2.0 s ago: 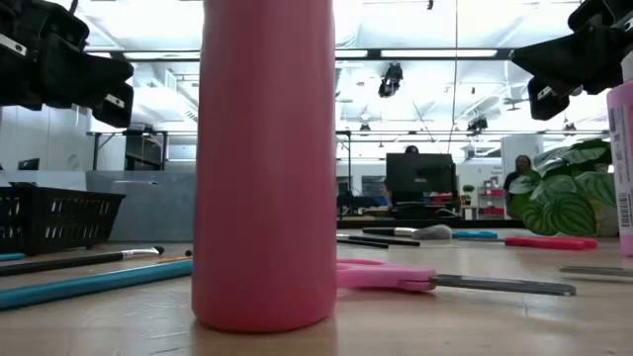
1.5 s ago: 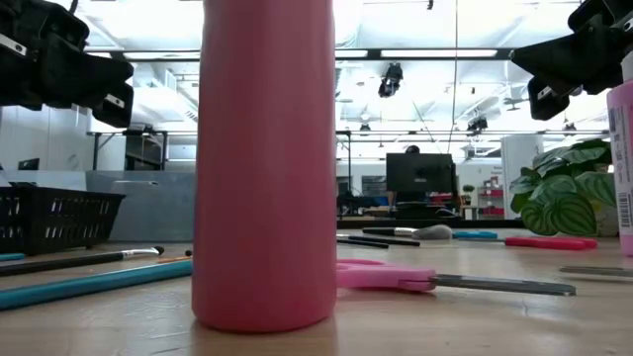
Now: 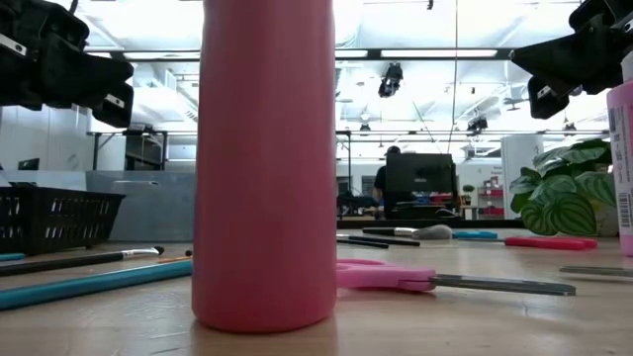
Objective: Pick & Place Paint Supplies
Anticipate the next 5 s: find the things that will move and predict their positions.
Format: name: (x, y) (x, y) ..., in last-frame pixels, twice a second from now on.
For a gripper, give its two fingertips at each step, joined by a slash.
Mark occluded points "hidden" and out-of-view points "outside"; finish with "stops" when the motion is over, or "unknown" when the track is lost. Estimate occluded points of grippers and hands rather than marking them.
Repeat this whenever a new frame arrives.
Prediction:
robot's left gripper: (130, 73)/(130, 73) (130, 73)/(130, 73) (130, 35)/(130, 35) outside outside outside outside outside outside outside outside

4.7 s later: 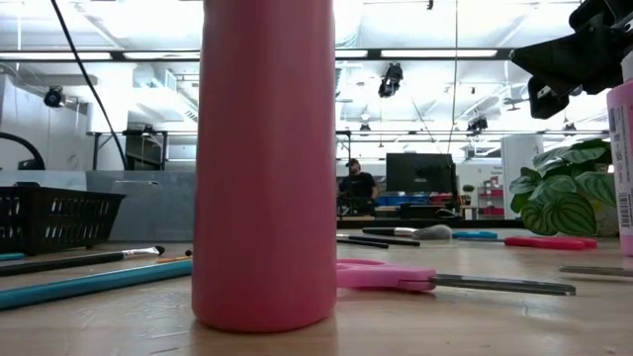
light pink paint bottle: hidden hidden hidden hidden hidden hidden hidden hidden hidden (80, 51) (175, 40)
robot's left gripper: outside outside outside outside outside outside outside outside outside (66, 7)/outside (154, 23)/(170, 2)

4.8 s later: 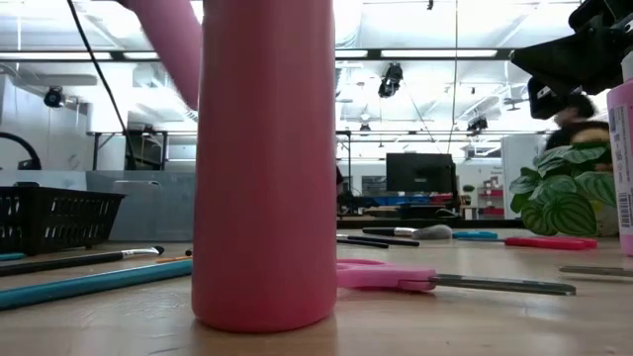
light pink paint bottle: (183, 38) (163, 44) (141, 58) (139, 72) (111, 112) (90, 149) (88, 173) (88, 182) stops
robot's left gripper: (153, 13)/outside (147, 36)/(167, 21) (126, 51)/(149, 42) (123, 66)/(147, 61) (94, 101)/(122, 101) (71, 134)/(100, 138) (72, 157)/(101, 159) (73, 168)/(102, 170) (64, 168)/(105, 171) (63, 168)/(105, 171) (57, 147)/(100, 150)

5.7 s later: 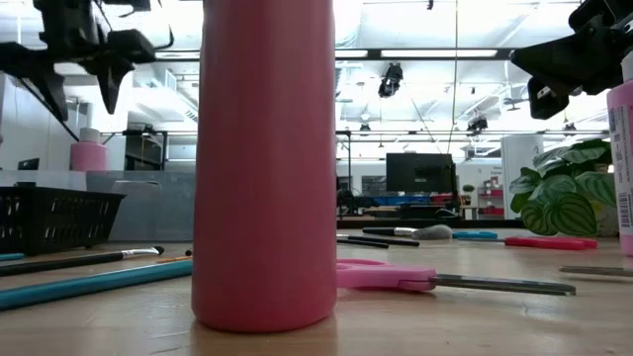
coral pink paint bottle: (266, 148) (266, 148) (266, 148) (266, 148) (266, 148) (267, 148) (268, 148) (269, 148) (271, 146) (272, 144) (267, 123)
robot's left gripper: (66, 120)/(111, 114) (102, 90)/(138, 76) (151, 25)/outside outside outside outside outside (299, 2)/outside outside outside outside

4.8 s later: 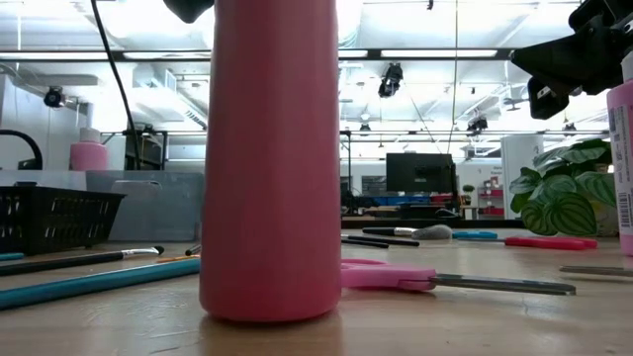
coral pink paint bottle: (273, 142) (257, 94) (187, 42) (126, 39) (108, 53) (119, 82) (125, 112) (126, 140) (126, 167) (125, 182) (125, 185)
robot's left gripper: outside outside outside outside (126, 13)/(134, 3) (133, 50)/(143, 46) (130, 83)/(142, 83) (129, 103)/(141, 103) (129, 124)/(142, 125) (125, 140)/(139, 140) (126, 142)/(142, 142)

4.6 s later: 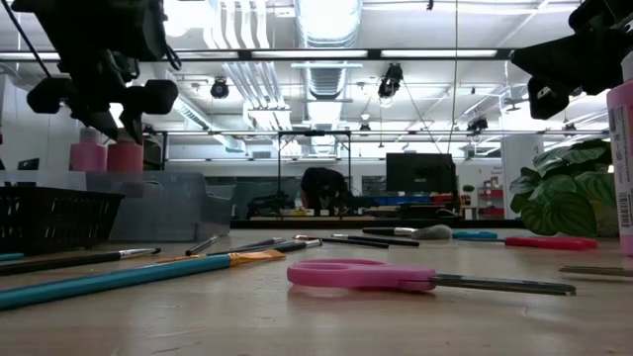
robot's left gripper: (124, 140)/(140, 140) (126, 142)/(142, 142) (120, 144)/(147, 144) (130, 134)/(159, 133) (148, 106)/(176, 103) (203, 80)/(223, 68) (266, 2)/outside outside outside (255, 18)/outside (240, 55)/(224, 26)

